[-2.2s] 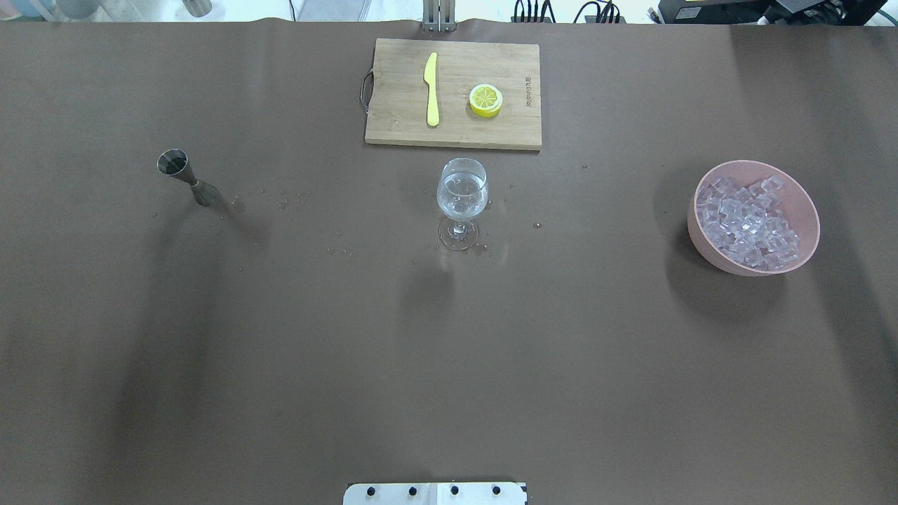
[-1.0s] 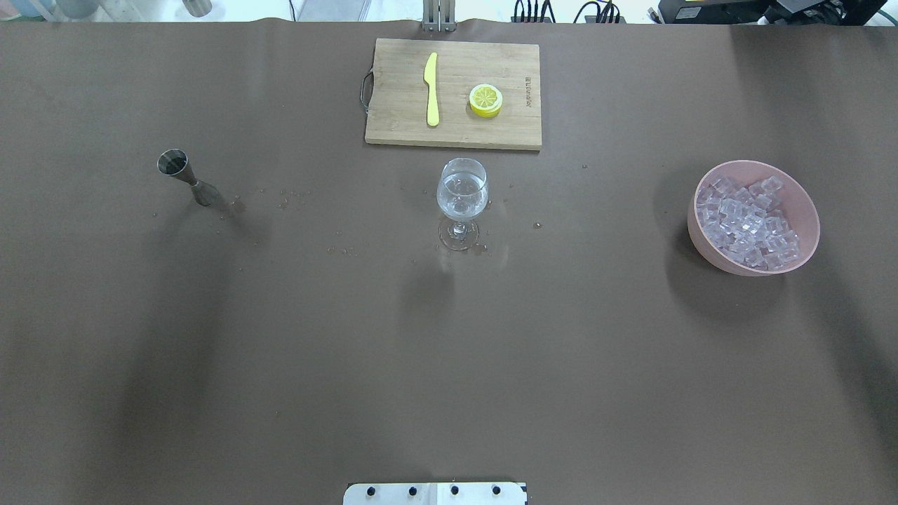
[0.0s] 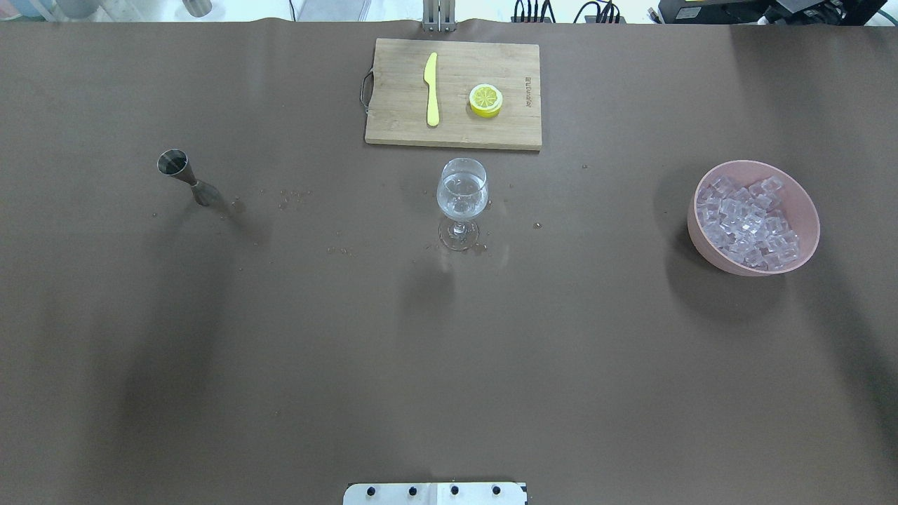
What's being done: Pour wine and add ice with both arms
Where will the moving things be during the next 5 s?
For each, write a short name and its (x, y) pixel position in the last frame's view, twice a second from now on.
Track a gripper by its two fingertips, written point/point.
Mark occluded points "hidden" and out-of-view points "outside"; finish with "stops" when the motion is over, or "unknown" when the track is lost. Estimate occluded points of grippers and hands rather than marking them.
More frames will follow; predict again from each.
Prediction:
robot's left gripper: outside outside outside/(22, 98) (79, 119)/(134, 120) (114, 142)/(173, 139) (120, 141)/(176, 132) (129, 142)/(183, 132) (144, 151)/(196, 141) (151, 163)/(202, 153) (160, 171)/(210, 162) (166, 177)/(214, 168)

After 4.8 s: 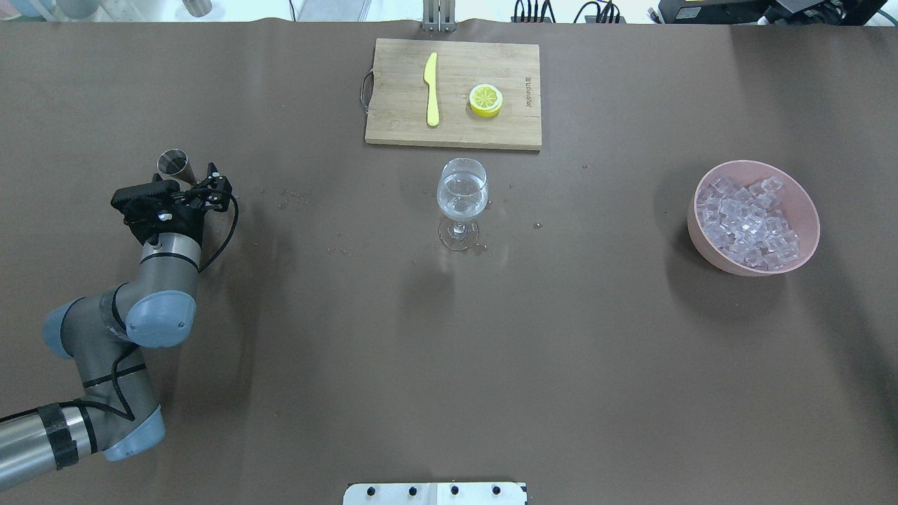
steel jigger: (187, 177) (187, 177) (187, 175) (212, 175) (260, 178) (307, 184) (351, 197) (384, 203) (407, 201) (416, 198) (422, 195)
robot's left gripper: (163, 176)/(213, 167) (171, 175)/(212, 168) (185, 171)/(199, 169) (197, 165)/(211, 163) (243, 169)/(257, 172) (326, 180)/(338, 188) (367, 198)/(377, 209) (388, 204)/(397, 217) (408, 206)/(417, 219) (421, 201)/(431, 214) (420, 196)/(430, 209)

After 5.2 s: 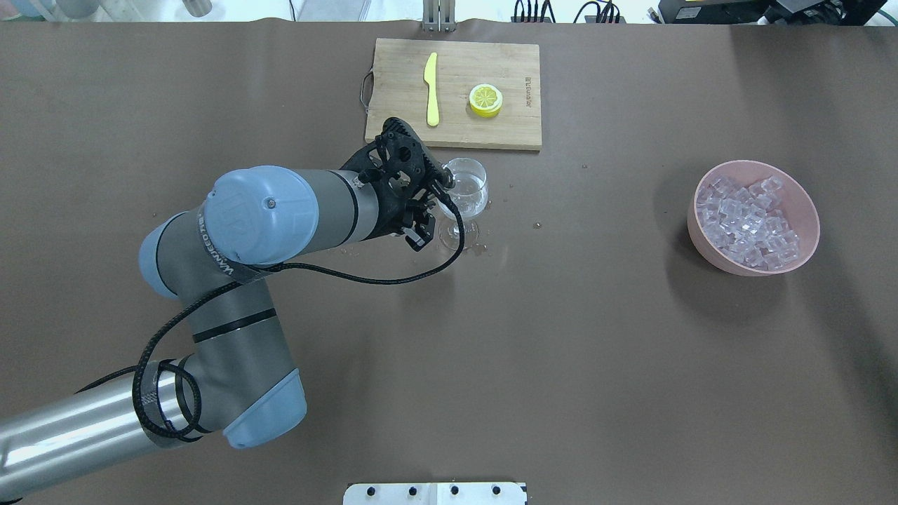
steel jigger: (424, 194) (424, 196) (424, 199) (425, 195) (424, 190) (418, 186) (416, 182) (416, 178) (417, 175) hidden hidden
robot's left gripper: (421, 192)/(431, 206) (421, 190)/(431, 204) (419, 190)/(429, 204) (422, 187)/(432, 201) (423, 178)/(433, 192) (417, 174)/(426, 188) (410, 174)/(419, 189) (411, 173)/(420, 188) (413, 164)/(421, 179) (408, 157)/(416, 173) (406, 167)/(414, 183)

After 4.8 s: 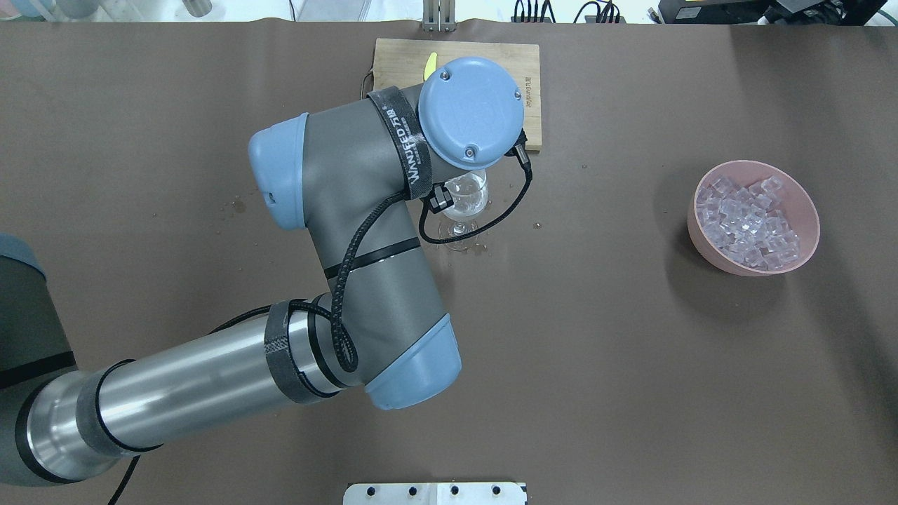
steel jigger: hidden hidden hidden hidden hidden hidden hidden (300, 157) (217, 147) (165, 146) (143, 154)
robot's left gripper: (405, 161)/(412, 177) (410, 175)/(417, 191) (414, 177)/(420, 194) (415, 176)/(421, 194) (405, 181)/(410, 197) (374, 175)/(380, 190) (343, 161)/(350, 175) (305, 156)/(315, 168) (226, 154)/(237, 162) (151, 127)/(165, 128) (102, 137)/(116, 134)

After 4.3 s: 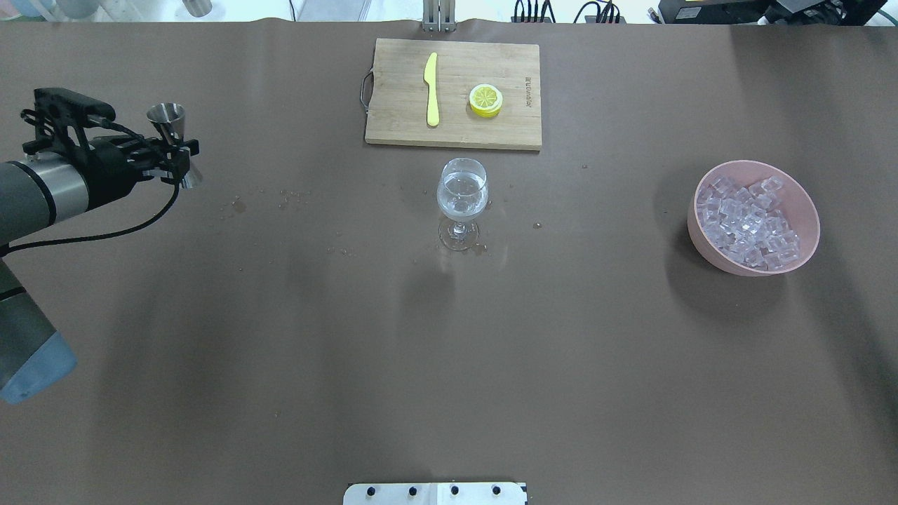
steel jigger: (175, 142) (154, 150) (132, 158) (110, 167) (119, 170) (128, 175) (137, 184) (142, 194) stops
robot's left gripper: (187, 141)/(200, 146) (115, 123)/(129, 122) (108, 153)/(122, 149) (113, 164)/(127, 161) (123, 164)/(137, 162) (129, 172)/(143, 170) (139, 181)/(152, 179) (134, 187)/(163, 183) (119, 193)/(171, 186) (108, 191)/(163, 186) (99, 178)/(157, 177)

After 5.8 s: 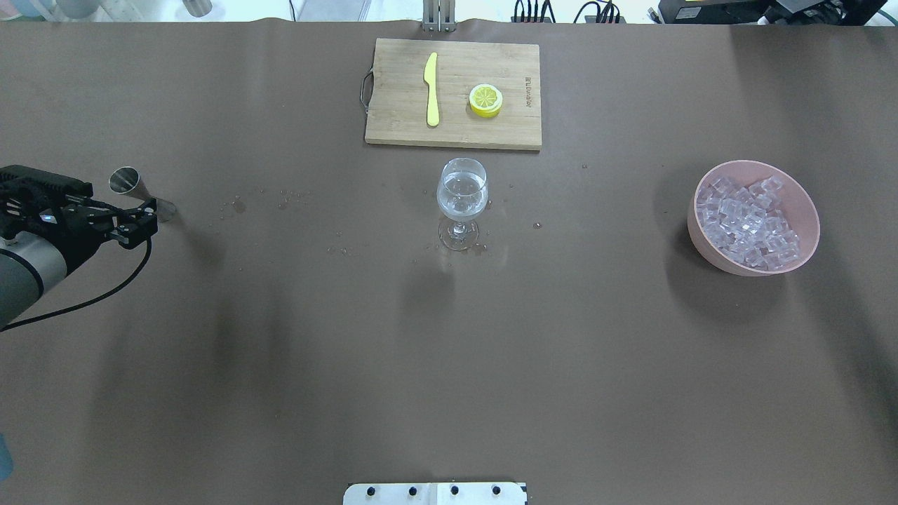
robot's left gripper: (93, 188)/(153, 202) (30, 166)/(90, 190) outside outside outside outside outside outside stops
robot's right gripper: outside outside outside outside outside outside outside (891, 150)/outside (802, 171)/(864, 167) (737, 194)/(794, 193) (730, 202)/(783, 200)

